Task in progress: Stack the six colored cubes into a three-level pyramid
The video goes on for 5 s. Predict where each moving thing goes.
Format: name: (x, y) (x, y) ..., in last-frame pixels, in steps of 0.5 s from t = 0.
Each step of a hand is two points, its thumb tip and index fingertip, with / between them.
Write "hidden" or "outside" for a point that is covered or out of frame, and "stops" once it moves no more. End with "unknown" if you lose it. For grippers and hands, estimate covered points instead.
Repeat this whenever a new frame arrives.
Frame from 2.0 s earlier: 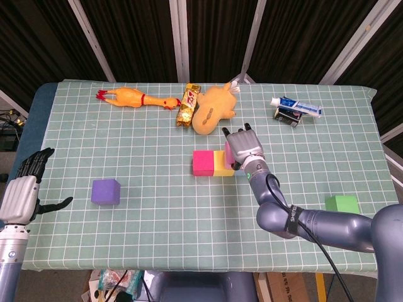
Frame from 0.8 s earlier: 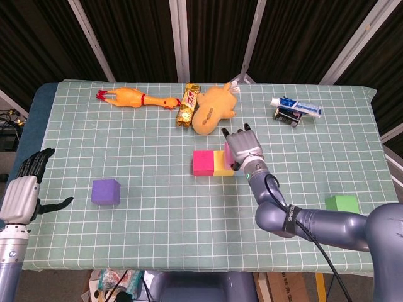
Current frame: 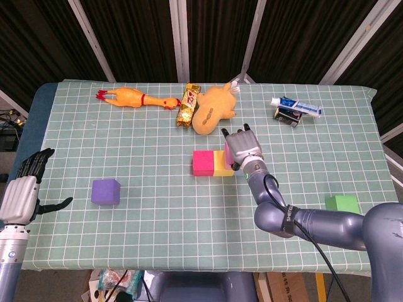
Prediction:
left robot hand: (72, 198)/(54, 149) (72, 198)/(54, 149) (72, 198)/(54, 149) (72, 199)/(54, 150) (72, 199)/(54, 150) (74, 200)/(57, 152) (74, 204)/(62, 157) (92, 204)/(87, 160) (102, 206)/(101, 164) (102, 207)/(102, 165) (104, 202)/(103, 162)
right robot hand: (232, 165)/(223, 129) (233, 165)/(224, 129) (234, 165)/(225, 130) (243, 166)/(235, 128) (262, 162)/(256, 121) (308, 187)/(313, 145) (317, 193)/(328, 151) (314, 194)/(325, 152) (312, 195)/(322, 153) (310, 196)/(320, 154) (308, 197)/(318, 155)

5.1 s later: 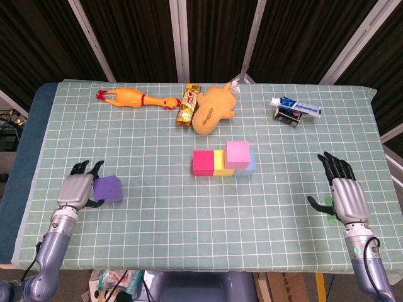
purple cube: (108, 189) (121, 170) (156, 155) (187, 152) (200, 149) (208, 152) (213, 153) (215, 154) stops
left robot hand: (104, 201)/(103, 161) (117, 182)/(118, 141) (152, 166)/(156, 123) (183, 162)/(189, 120) (196, 159)/(203, 117) (205, 161)/(211, 120) (209, 162)/(215, 122) (211, 163)/(217, 123) stops

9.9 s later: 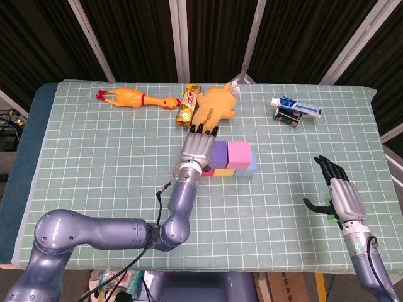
green cube: (343, 208) (343, 208) (343, 208) (343, 208) (343, 208) (343, 208) (343, 208) (341, 208) (333, 199) (308, 168) (267, 138)
left robot hand: (210, 167)/(217, 127) (207, 168)/(215, 125) (192, 168)/(198, 121) (137, 176)/(133, 126) (87, 195)/(72, 145) (84, 197)/(69, 146) (83, 198)/(68, 147) (84, 197)/(68, 146) (82, 197)/(67, 146) (80, 198)/(65, 148) (79, 200)/(65, 149)
right robot hand: (303, 199)/(315, 157) (303, 199)/(314, 158) (305, 200)/(315, 158) (309, 203)/(317, 162) (322, 210)/(328, 170) (338, 221)/(337, 182) (341, 225)/(338, 187) (338, 221)/(334, 184) (332, 212)/(327, 175) (309, 181)/(302, 141) (268, 152)/(263, 110)

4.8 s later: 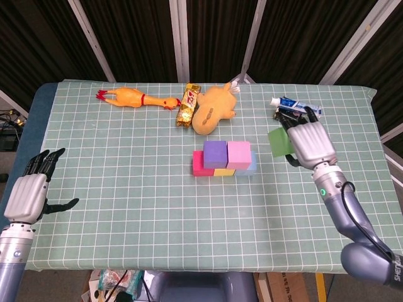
green cube: (284, 141) (241, 134) (235, 138) (230, 142) (230, 142) (235, 144) (239, 147) (233, 147) stops
right robot hand: (286, 155)/(278, 114) (241, 147)/(240, 104) (235, 151)/(230, 109) (230, 157)/(222, 115) (230, 156)/(224, 113) (235, 158)/(229, 115) (238, 160)/(232, 118) (232, 160)/(227, 119) stops

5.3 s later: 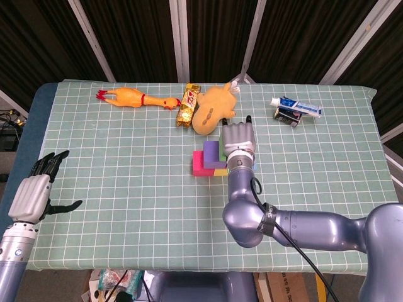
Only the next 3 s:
left robot hand: (82, 201)/(69, 151) (82, 201)/(69, 151) (82, 201)/(69, 151) (82, 201)/(68, 151) (81, 201)/(68, 151) (80, 201)/(66, 151) (62, 209)/(46, 162)
right robot hand: (230, 160)/(224, 119) (230, 161)/(223, 120) (228, 162)/(222, 121) (225, 164)/(220, 122) (238, 161)/(233, 117) (277, 159)/(278, 114) (311, 188)/(319, 145)

